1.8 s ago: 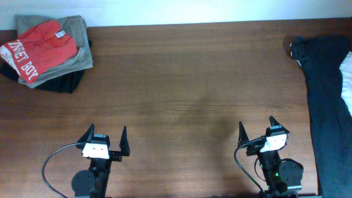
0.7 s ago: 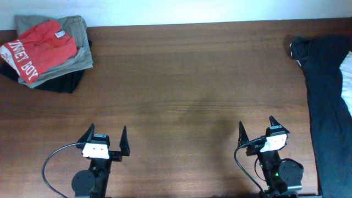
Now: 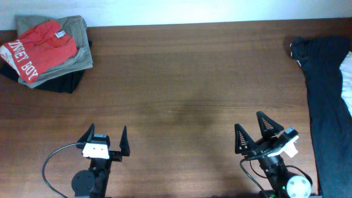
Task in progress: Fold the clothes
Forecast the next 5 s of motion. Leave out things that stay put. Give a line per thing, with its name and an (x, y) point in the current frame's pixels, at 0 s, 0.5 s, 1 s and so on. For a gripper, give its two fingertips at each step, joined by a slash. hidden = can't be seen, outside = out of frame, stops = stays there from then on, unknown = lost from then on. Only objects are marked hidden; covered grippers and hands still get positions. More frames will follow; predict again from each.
dark Nike T-shirt: (330, 112) (330, 112) (330, 112) (330, 112) (330, 112) (330, 112) (330, 112) (330, 112) (330, 112) (329, 110) (292, 106)
robot's right gripper: (238, 124)/(258, 113) (273, 41)/(310, 44) (313, 46)/(343, 48) (297, 63)/(322, 66) (301, 63)/(318, 65) (303, 63)/(316, 65) (301, 62)/(313, 65) (302, 61)/(314, 64) (303, 61)/(313, 63) (315, 54)/(315, 54) (232, 3)/(232, 3)

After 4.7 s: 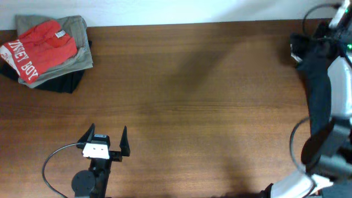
dark Nike T-shirt: (329, 108) (267, 104) (205, 100) stops
robot's left gripper: (95, 124)/(125, 127) (95, 124)/(125, 127) (95, 124)/(125, 127) (95, 124)/(125, 127) (94, 125)/(124, 127) (98, 117)/(131, 127) (114, 82)/(141, 96) (116, 86)/(142, 89) (98, 96)/(124, 91) (100, 98)/(125, 93) (99, 103)/(122, 99)
robot's right gripper: (326, 25)/(326, 25) (151, 36)/(151, 36) (137, 61)/(158, 53) (248, 40)/(269, 49) (249, 41)/(269, 50) (240, 34)/(258, 44) (243, 34)/(262, 45) stops

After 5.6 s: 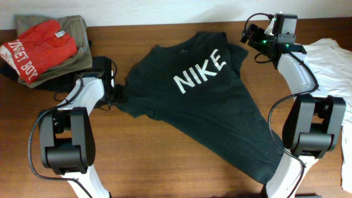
dark Nike T-shirt: (205, 100) (190, 103) (175, 105) (166, 107) (166, 107) (166, 107) (166, 107) (166, 107) (167, 85) stops
robot's left gripper: (105, 103)/(123, 99) (107, 97)/(107, 97) (71, 116)/(71, 116) (73, 115)/(73, 115) (73, 115)/(73, 115) (73, 115)/(73, 115) (73, 115)/(73, 115) (73, 114)/(73, 114) (73, 114)/(73, 114) (74, 113)/(74, 113) (78, 112)/(78, 112)
robot's right gripper: (243, 32)/(262, 42) (243, 32)/(262, 42) (221, 31)/(240, 38) (199, 45)/(216, 47) (198, 52)/(214, 52) (197, 55)/(209, 55) (198, 56)/(210, 56) (205, 52)/(205, 52) outside (248, 3)/(279, 4) (278, 17)/(310, 27)

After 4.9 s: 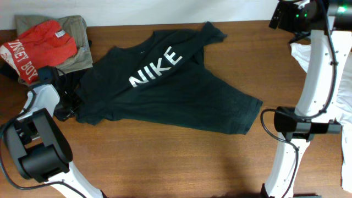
dark Nike T-shirt: (167, 86) (167, 86) (167, 86) (167, 86) (167, 86) (167, 85) (168, 79) (169, 77) (174, 86) (179, 95) (179, 95)
robot's right gripper: (275, 20)/(306, 31) (276, 64)/(308, 71) (245, 96)/(261, 100) (245, 101)/(258, 104) (251, 104)/(251, 104) (254, 90)/(254, 90) (265, 62)/(265, 62) (262, 59)/(262, 59) (243, 47)/(256, 50) (245, 70)/(267, 75) (233, 115)/(254, 119)

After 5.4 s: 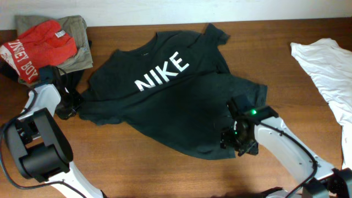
dark Nike T-shirt: (179, 95) (179, 95) (179, 95) (177, 93) (166, 87) (157, 96) (165, 124) (177, 119) (181, 97) (181, 93) (181, 93)
robot's left gripper: (79, 110)/(79, 110) (79, 110)/(79, 110) (79, 110)/(79, 110) (79, 110)/(79, 110) (82, 100)/(82, 100) (37, 86)/(37, 86) outside (8, 16)/(8, 16) (84, 32)/(102, 23) (80, 32)/(103, 22) (59, 72)/(90, 61)
robot's right gripper: (224, 147)/(243, 151) (222, 151)/(241, 156) (227, 156)/(237, 160) (231, 156)/(231, 156) (249, 119)/(249, 119) (263, 82)/(263, 82) outside (312, 12)/(312, 12) (265, 21)/(291, 28) (263, 33)/(291, 41) (274, 41)/(307, 51)

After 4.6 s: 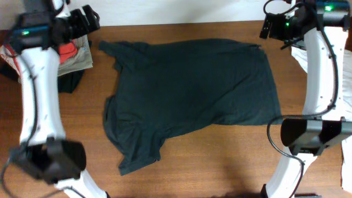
robot's left gripper: (72, 28)/(97, 17) (58, 82)/(90, 70) (47, 123)/(83, 107) (103, 155)/(128, 140) (113, 170)/(135, 155) (117, 174)/(140, 162) (127, 169)/(134, 165) (131, 167)/(131, 167) stops
robot's right gripper: (263, 33)/(292, 41) (276, 45)/(310, 55) (277, 70)/(311, 80) (267, 67)/(297, 76) (260, 71)/(288, 79) (259, 72)/(287, 80) (259, 74)/(287, 82) (287, 84)/(313, 98) (274, 111)/(284, 117) (272, 117)/(279, 121) (271, 119)/(276, 122)

